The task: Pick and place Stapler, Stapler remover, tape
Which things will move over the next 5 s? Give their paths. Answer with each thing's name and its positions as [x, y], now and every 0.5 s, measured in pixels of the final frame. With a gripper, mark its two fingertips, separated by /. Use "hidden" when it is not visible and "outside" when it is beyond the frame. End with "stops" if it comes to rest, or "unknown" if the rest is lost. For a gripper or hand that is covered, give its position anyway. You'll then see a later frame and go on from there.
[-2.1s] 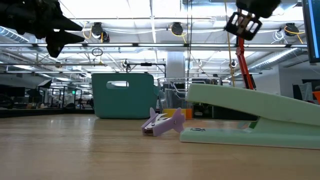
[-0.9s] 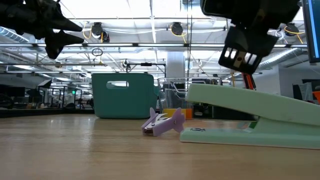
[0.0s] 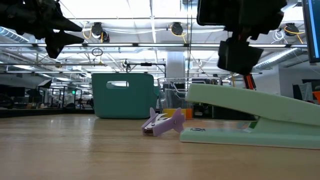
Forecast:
mint green stapler: [258, 118] [258, 118] [258, 118] [258, 118] [257, 118] [250, 116] [248, 102] [228, 63] [153, 4] hidden hidden
robot's left gripper: [84, 40]/[82, 31] [84, 40]/[82, 31] [84, 41]/[83, 31] [84, 41]/[83, 31] [84, 41]/[82, 31] [84, 41]/[83, 31] [84, 39]/[83, 29] [88, 26]/[85, 14] [96, 28]/[94, 15] outside [113, 1]/outside
robot's right gripper: [245, 28]/[234, 69] [270, 19]/[254, 58] [277, 74]/[259, 94] [299, 116]/[273, 127] [294, 152]/[269, 149] [289, 153]/[267, 150] [279, 147]/[268, 145] [254, 54]/[248, 63] [152, 6]/[155, 17] outside outside

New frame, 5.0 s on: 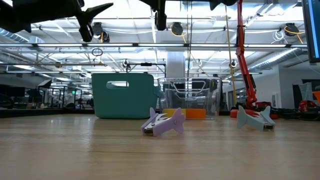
mint green stapler: hidden hidden hidden hidden hidden hidden hidden hidden hidden [125, 7] [122, 26]
robot's left gripper: [112, 2]/outside outside outside outside outside outside outside outside outside outside [127, 19]/[127, 10]
robot's right gripper: outside outside outside outside outside outside outside outside outside outside outside/[128, 4]

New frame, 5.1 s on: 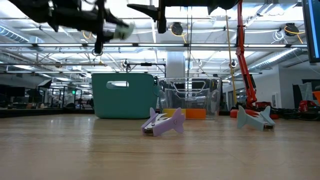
mint green stapler: [121, 31] [123, 48] [124, 66] [126, 75] [127, 83] [126, 98] [126, 103] [125, 105] hidden hidden hidden
robot's left gripper: [127, 32]/[128, 23] [136, 67]/[138, 60] [146, 75]/[149, 68] [135, 78]/[141, 73] [136, 85]/[142, 80] [140, 95]/[146, 90] [137, 98]/[143, 94] [136, 99]/[143, 95] [135, 99]/[148, 91] [137, 75]/[144, 68] [128, 39]/[132, 32]
robot's right gripper: outside/[128, 4] outside outside outside outside outside outside outside outside outside [166, 3]/[167, 17]

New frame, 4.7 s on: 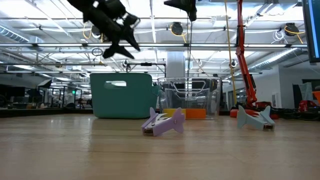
light blue staple remover: [256, 120] [256, 120] [256, 120] [256, 120] [256, 120] [256, 120] [256, 120] [256, 120] [251, 116] [245, 97] [260, 67]
robot's left gripper: [134, 59]/[140, 52] [123, 30]/[126, 23] [107, 22]/[108, 13] [90, 36]/[90, 28] [79, 37]/[77, 28] [76, 41]/[73, 31] stops
robot's right gripper: outside/[165, 2] [168, 7]/[169, 19] [185, 24]/[183, 34] [221, 23]/[216, 39] [251, 32]/[238, 53] [272, 82]/[256, 92] [265, 101]/[247, 106] [281, 124]/[256, 125] [269, 127]/[256, 127] [265, 122]/[254, 123] [252, 70]/[246, 76]

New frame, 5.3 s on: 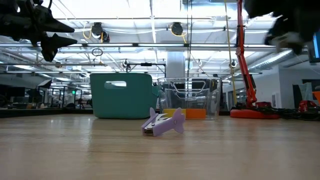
robot's right gripper: [305, 43]/[298, 53] outside outside outside outside outside outside outside outside outside outside

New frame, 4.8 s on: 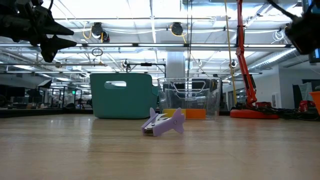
purple staple remover: [163, 123] [163, 123] [163, 123] [163, 123] [163, 123] [163, 123] [164, 122] [164, 119] [163, 117] [179, 69] [233, 15]
robot's left gripper: [76, 44]/[73, 34] [76, 44]/[73, 34] [76, 44]/[73, 34] [74, 41]/[70, 31] [72, 41]/[67, 30] [72, 44]/[67, 34] stops
robot's right gripper: outside outside outside/[216, 11] [184, 3]/[180, 22] [172, 47]/[163, 59] [180, 88]/[164, 97] [191, 106]/[172, 111] [184, 134]/[169, 133] [175, 134]/[172, 134] [172, 76]/[170, 78] outside/[281, 4]

